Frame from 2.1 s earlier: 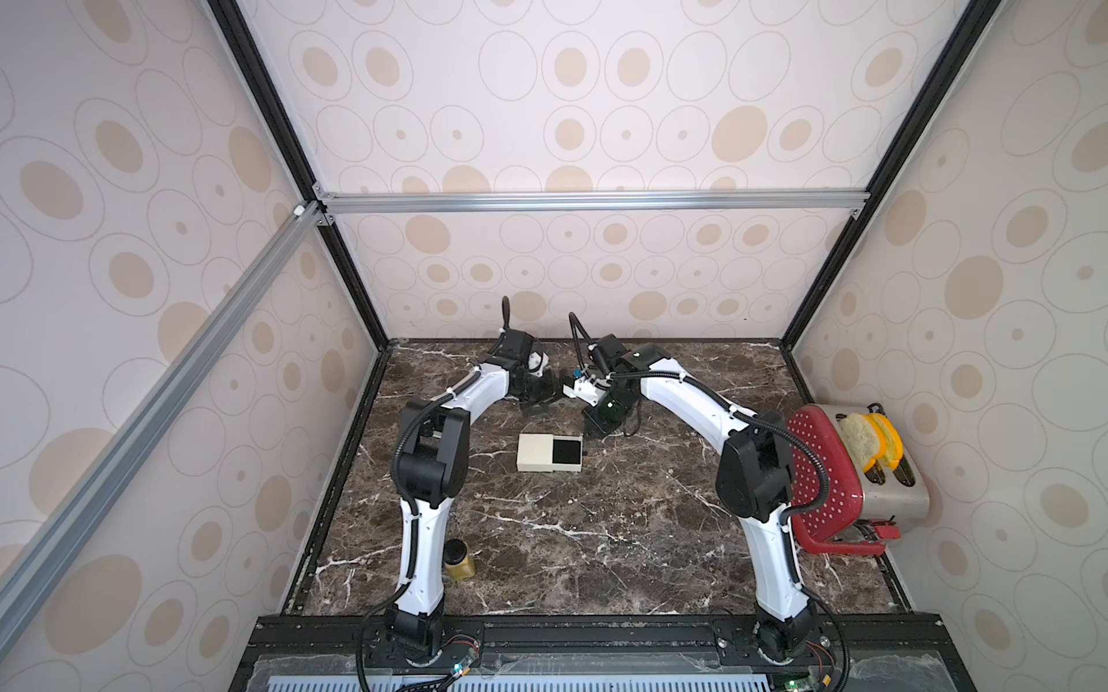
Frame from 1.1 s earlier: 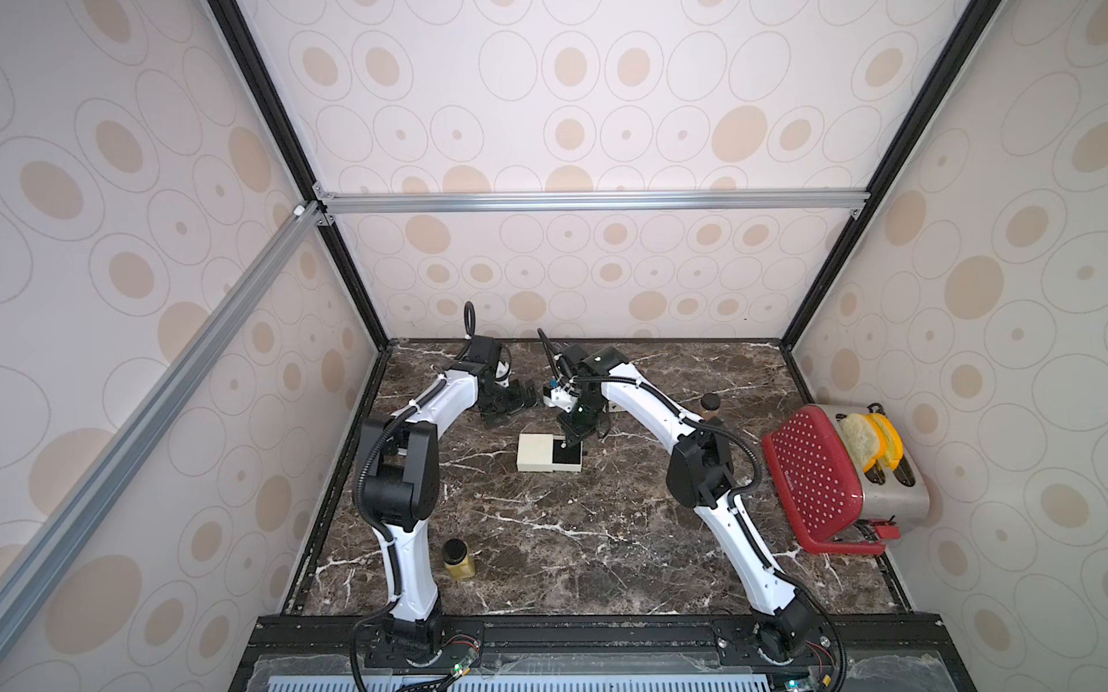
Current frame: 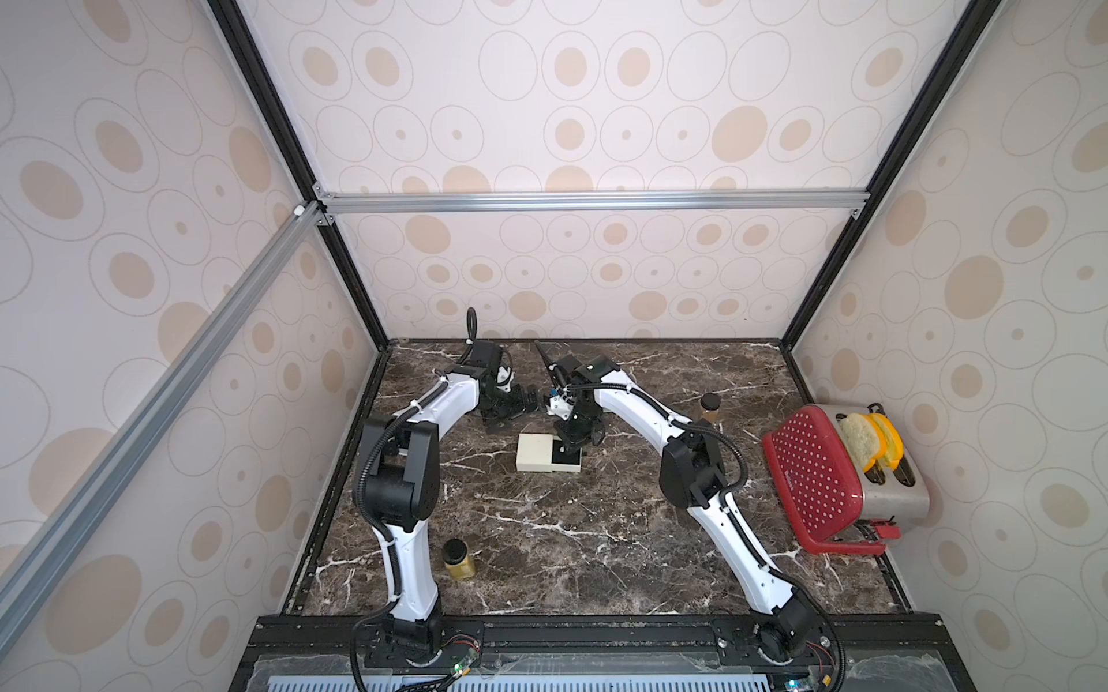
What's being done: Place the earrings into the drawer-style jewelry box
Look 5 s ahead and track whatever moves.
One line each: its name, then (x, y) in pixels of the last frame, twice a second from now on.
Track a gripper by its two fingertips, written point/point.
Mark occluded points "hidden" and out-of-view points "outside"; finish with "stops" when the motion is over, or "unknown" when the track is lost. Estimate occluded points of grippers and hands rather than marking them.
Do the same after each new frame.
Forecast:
left gripper: (516, 420)/(538, 403) (516, 424)/(540, 405) (518, 424)/(540, 405) (517, 426)/(541, 407) (515, 437)/(543, 417) (516, 449)/(547, 430) (518, 452)/(549, 432) stops

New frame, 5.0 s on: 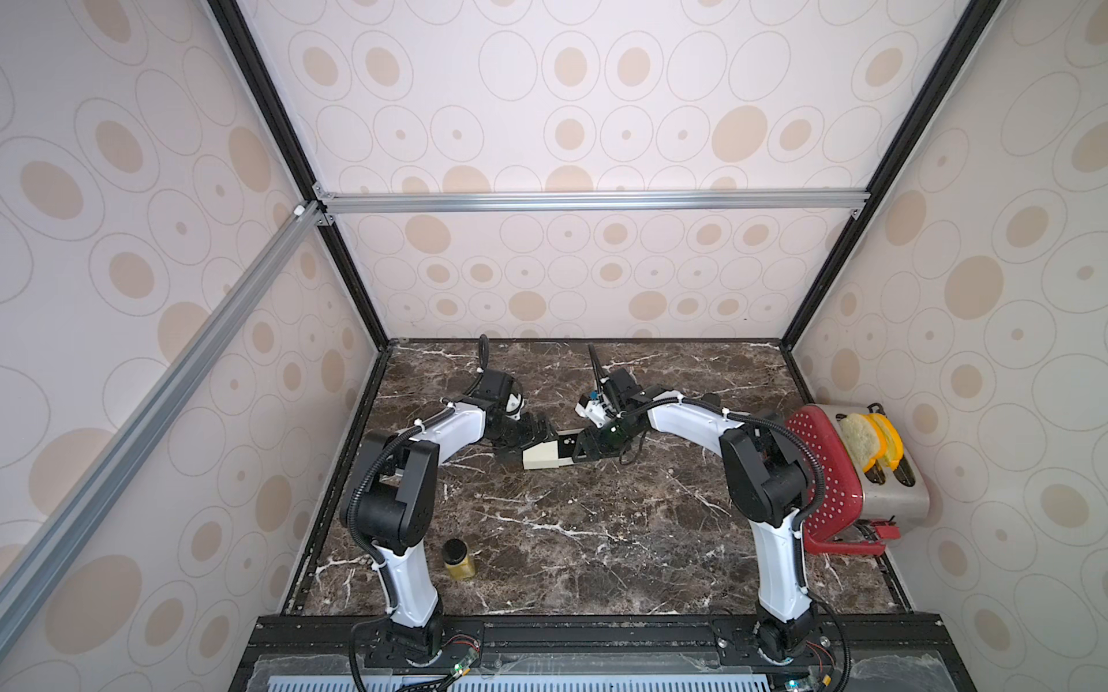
left gripper: (523, 457)/(556, 438) (523, 457)/(556, 438) (518, 450)/(549, 431) (551, 448)/(576, 432) (569, 454)/(591, 440) (580, 450)/(599, 436) stops
right gripper: (573, 455)/(576, 460) (570, 455)/(573, 460) (575, 457)/(578, 462) (651, 471)/(658, 474) (673, 482)/(686, 485) (666, 478)/(678, 482) stops

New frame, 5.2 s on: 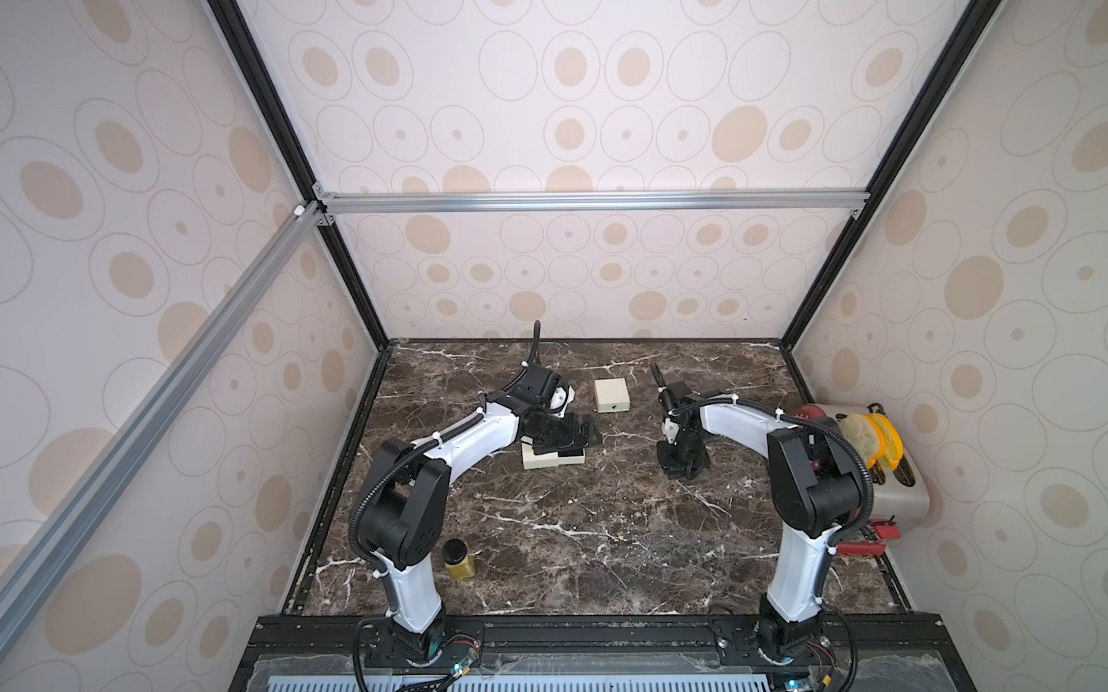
left gripper: (580, 450)/(599, 436) (580, 450)/(599, 436) (577, 453)/(596, 439) (581, 451)/(597, 438) (587, 447)/(599, 437) (593, 444)/(601, 436) (595, 442)/(601, 436) (597, 441)/(601, 436) (600, 433)/(603, 427) (603, 420)/(606, 415) (607, 410)/(608, 405)
right gripper: (672, 479)/(677, 481) (670, 479)/(675, 481) (644, 479)/(646, 482) (627, 471)/(629, 475) (614, 461)/(616, 465) (603, 452)/(605, 455) (601, 445)/(602, 448) (601, 439)/(602, 443) (611, 419)/(612, 423) stops

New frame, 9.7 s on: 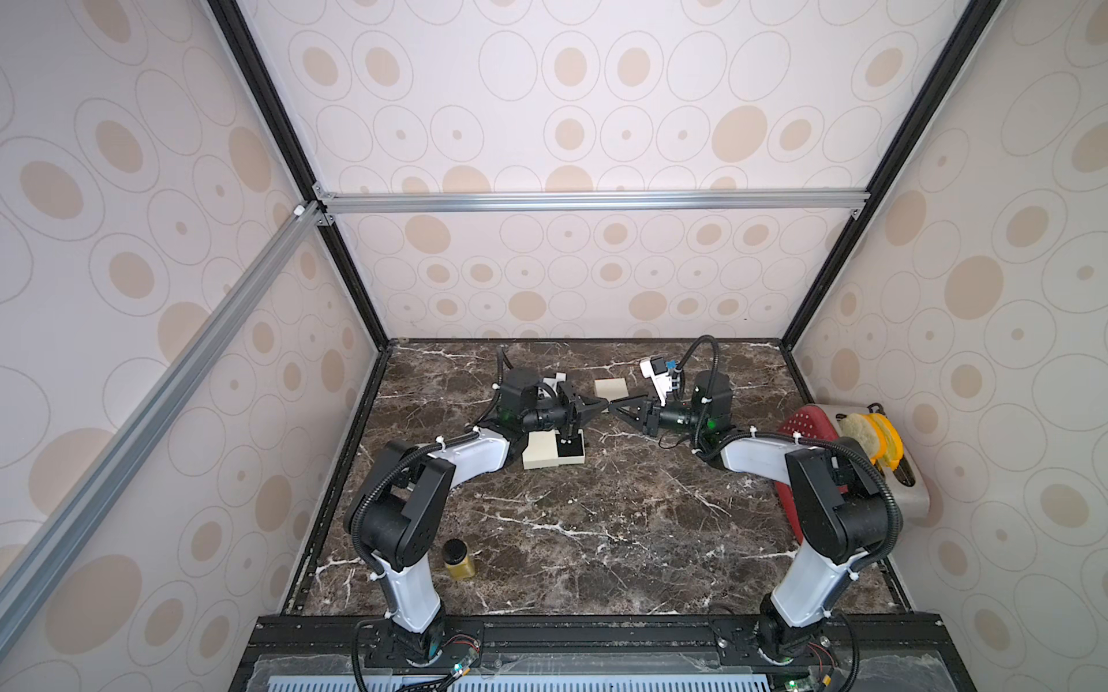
left gripper: (606, 407)/(608, 403) (596, 418)/(599, 408) (574, 437)/(588, 420) (546, 452)/(576, 430) (538, 450)/(570, 427) (538, 450)/(570, 427) (538, 450)/(570, 427) (538, 450)/(570, 427) (541, 448)/(571, 425) (543, 445)/(570, 421) (540, 441)/(567, 414)
right gripper: (611, 400)/(611, 412) (607, 407)/(608, 415) (607, 427)/(611, 434) (608, 450)/(616, 460) (603, 451)/(611, 460) (600, 451)/(609, 461) (600, 453)/(609, 463) (599, 455)/(609, 465) (601, 455)/(611, 465) (602, 451)/(612, 461) (600, 440)/(611, 449)

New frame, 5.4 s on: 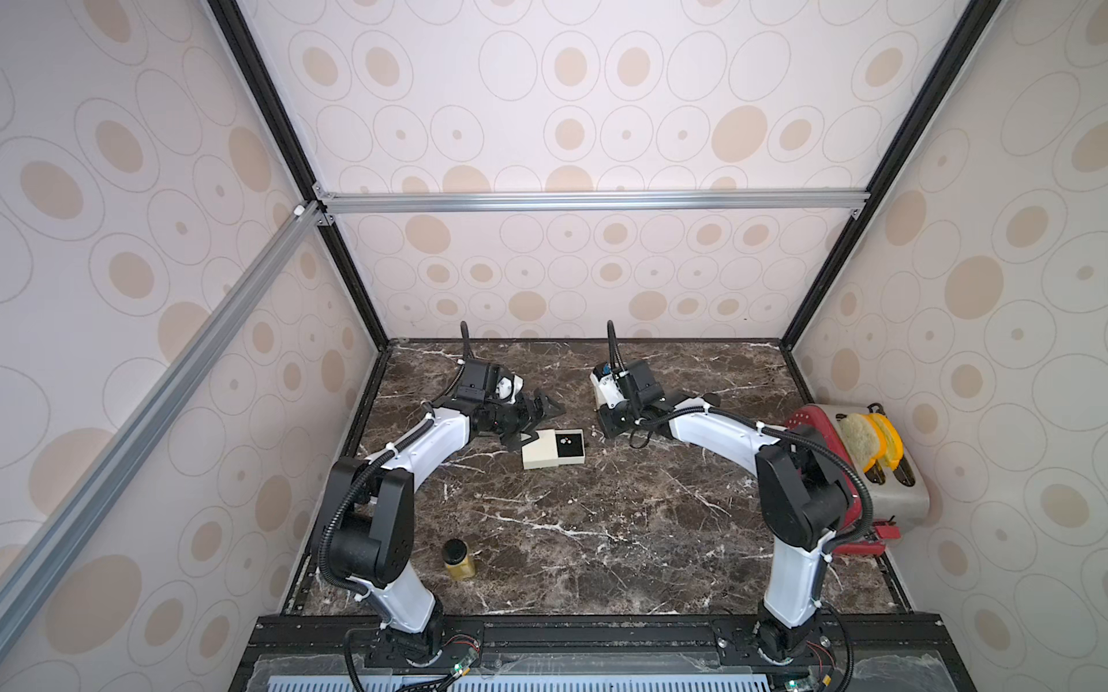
right gripper: (599, 431)/(609, 439) (593, 430)/(603, 438) (587, 429)/(597, 437) (586, 432)/(596, 439) (591, 440)/(602, 447) (597, 448)/(607, 455) (602, 461)/(613, 468) (608, 478)/(619, 485) (604, 485)/(615, 492) (604, 491)/(615, 497) (606, 497)/(616, 502)

